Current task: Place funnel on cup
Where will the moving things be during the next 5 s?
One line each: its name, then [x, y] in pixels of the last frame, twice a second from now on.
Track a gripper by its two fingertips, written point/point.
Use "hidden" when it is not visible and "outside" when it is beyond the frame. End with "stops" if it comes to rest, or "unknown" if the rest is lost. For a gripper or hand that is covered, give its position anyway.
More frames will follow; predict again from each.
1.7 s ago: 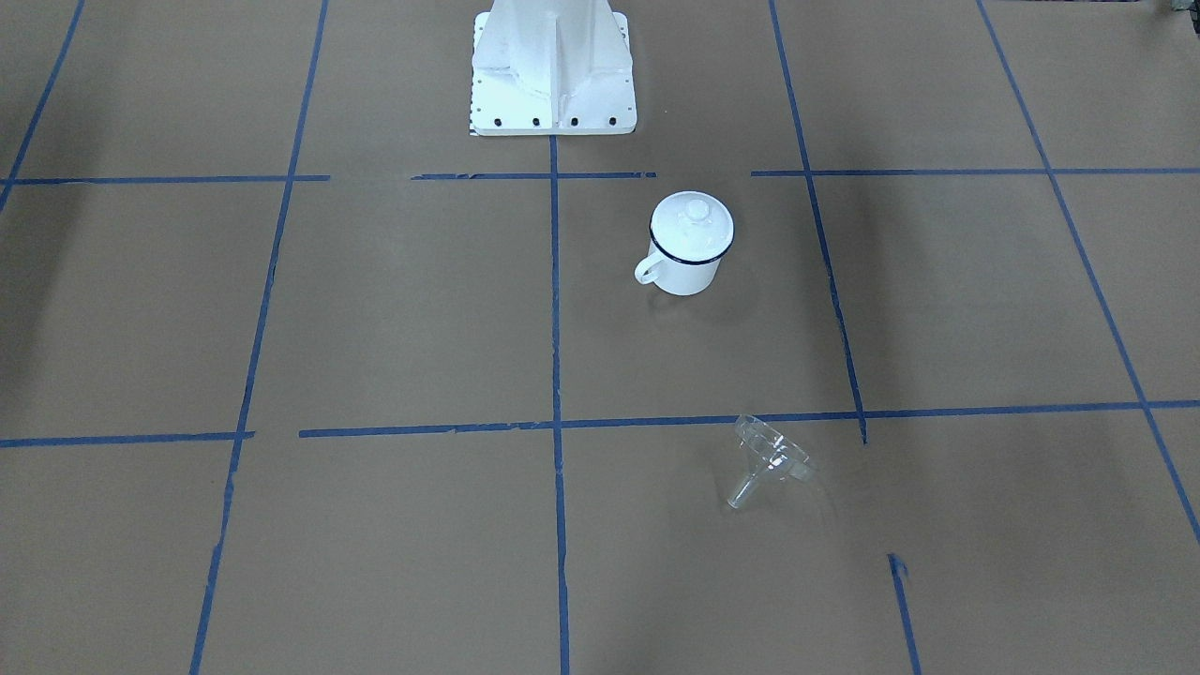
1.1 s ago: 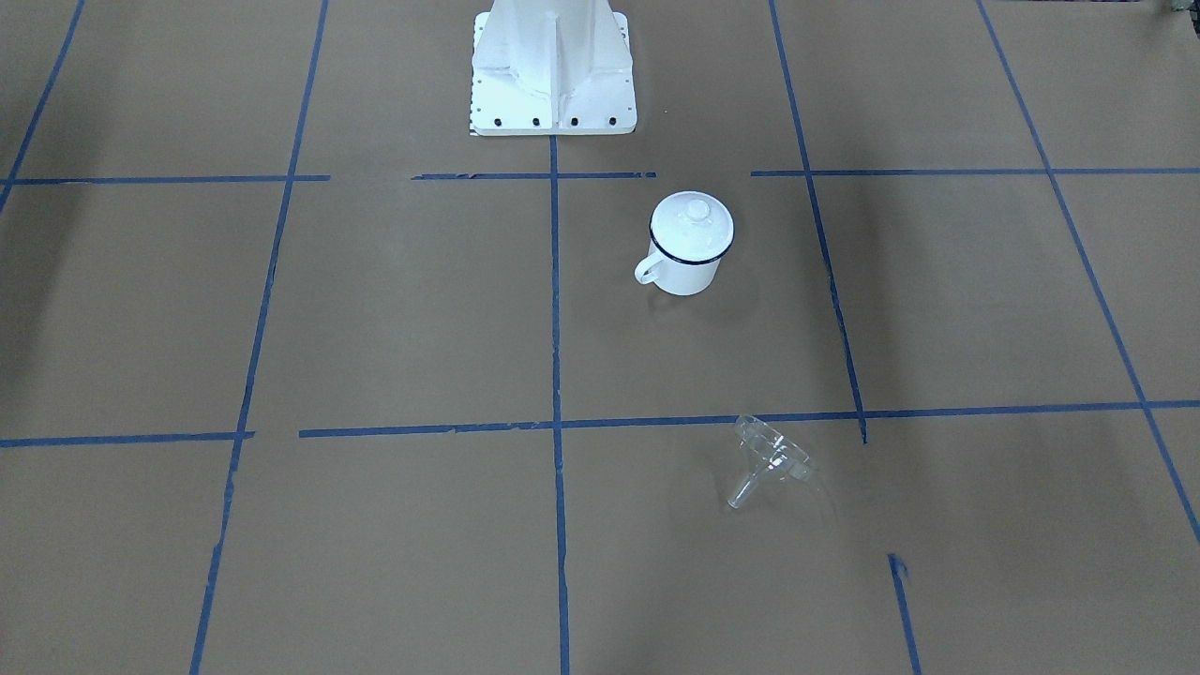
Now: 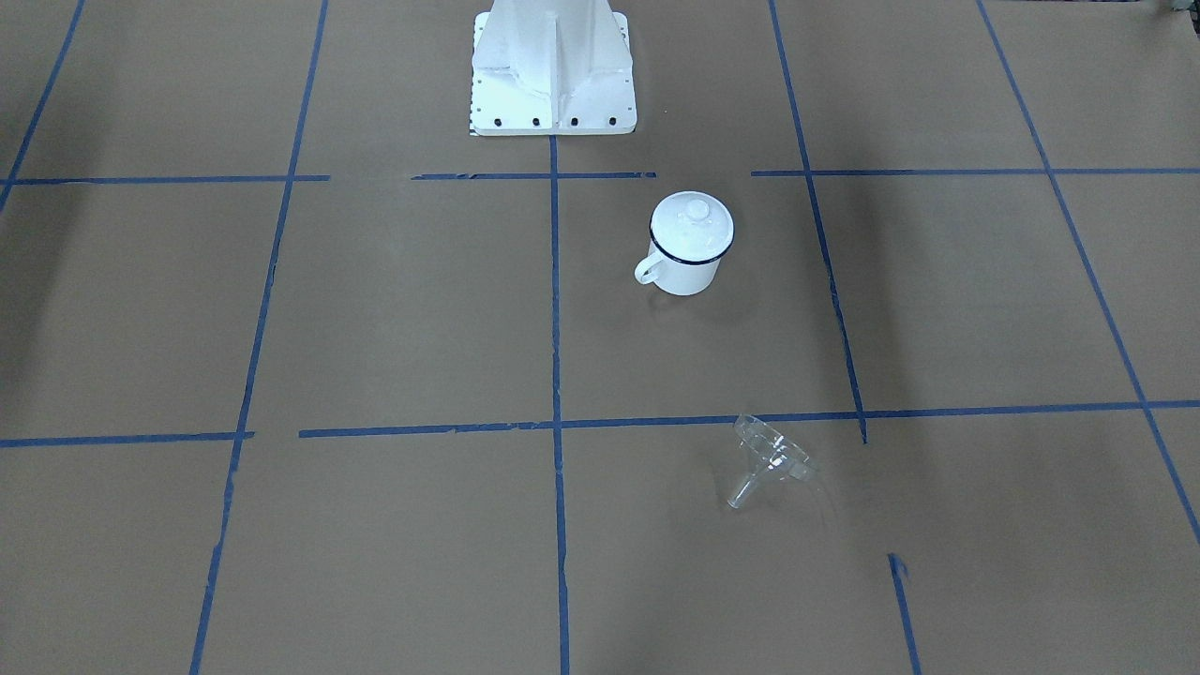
white round lid: [692, 223] [692, 223] [692, 223] [692, 223] [692, 223] [692, 223] [692, 223] [692, 223] [694, 223] [709, 222] [778, 212]
robot's left gripper: outside outside [1092, 285]/[1040, 305] [868, 268]/[826, 299] [763, 231]/[723, 274] [725, 199]/[689, 244] [714, 199]/[682, 241] [709, 199]/[681, 238] [702, 200]/[679, 231] [710, 196]/[697, 213] [788, 188]/[776, 205]

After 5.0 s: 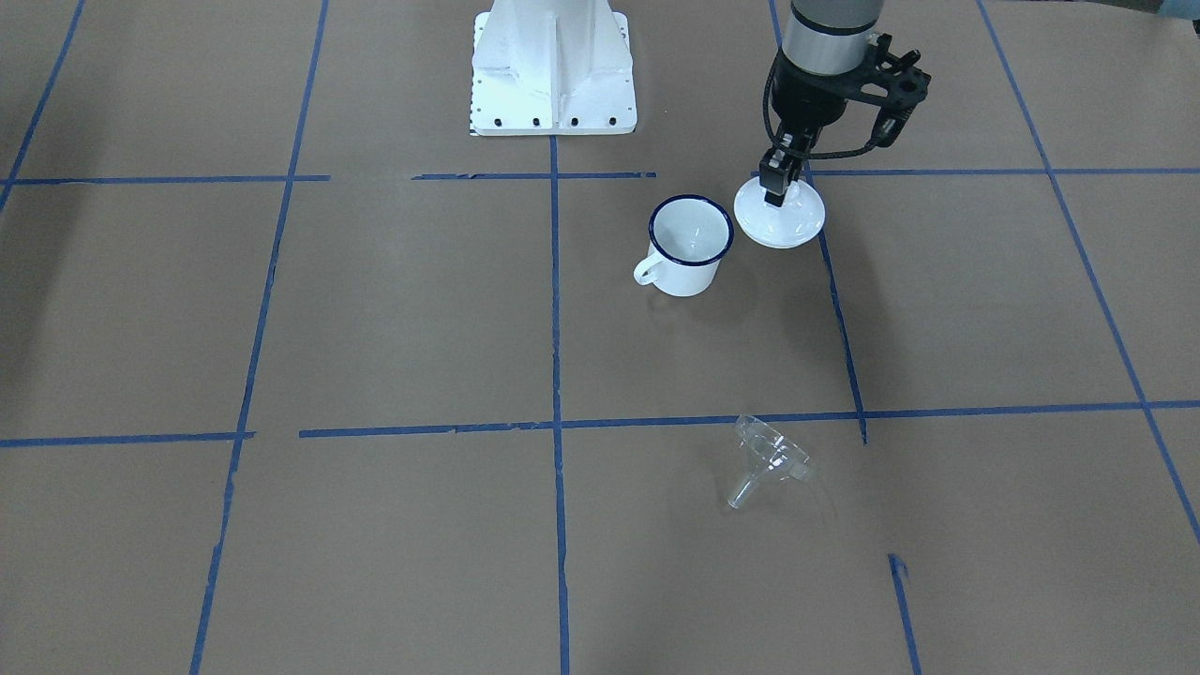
white round lid: [778, 212] [783, 240] [788, 269] [791, 285] stops
clear funnel: [769, 458] [769, 458] [769, 458] [769, 458] [769, 458] [769, 458] [769, 458] [769, 458] [769, 458] [762, 436] [753, 405]
robot's left gripper: [788, 188]/[776, 205] [816, 229]/[806, 247] [804, 252]/[795, 270] [805, 231]/[786, 272] [830, 256]/[814, 305] [825, 355]/[828, 392] [797, 426]/[808, 460] [790, 441]/[803, 477] [780, 456]/[790, 489] [781, 478]/[782, 480] [781, 461]/[781, 462]

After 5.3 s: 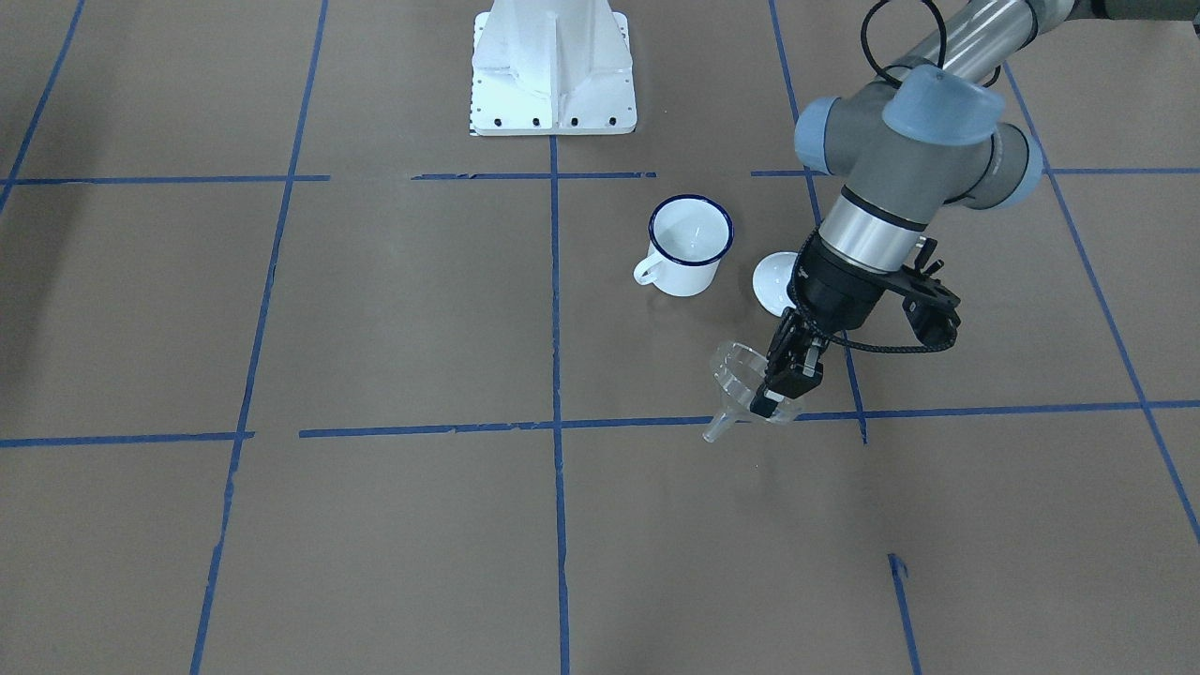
clear funnel: [748, 388] [740, 323] [732, 257] [723, 202] [701, 214] [698, 217] stops
robot's left gripper: [760, 414]/[760, 416] [715, 302]/[714, 304] [698, 237]/[697, 239] [697, 232]/[696, 234] [683, 235]/[682, 237] [678, 240]/[677, 242] [678, 245]/[677, 247] [679, 252]/[677, 254] [688, 233]/[666, 266] [825, 263]/[774, 308] [1095, 292]/[1032, 314]

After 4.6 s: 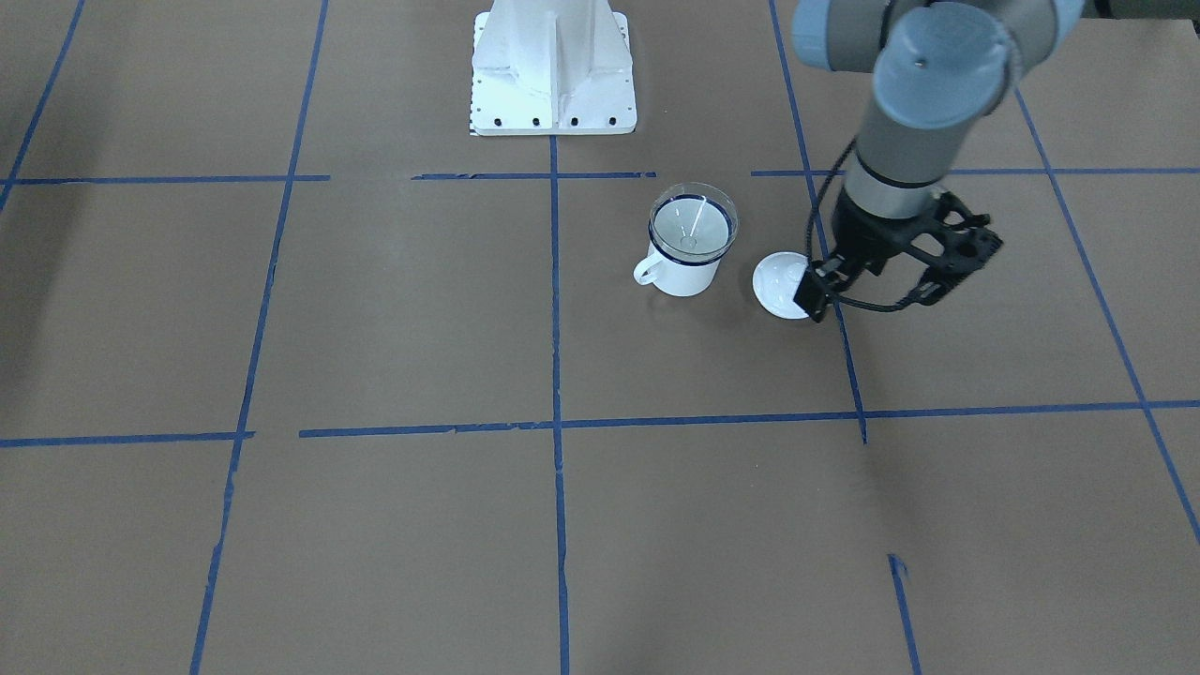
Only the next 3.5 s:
robot's left gripper: [858, 272]/[804, 314] [1132, 290]/[1067, 309] outside outside outside outside outside outside

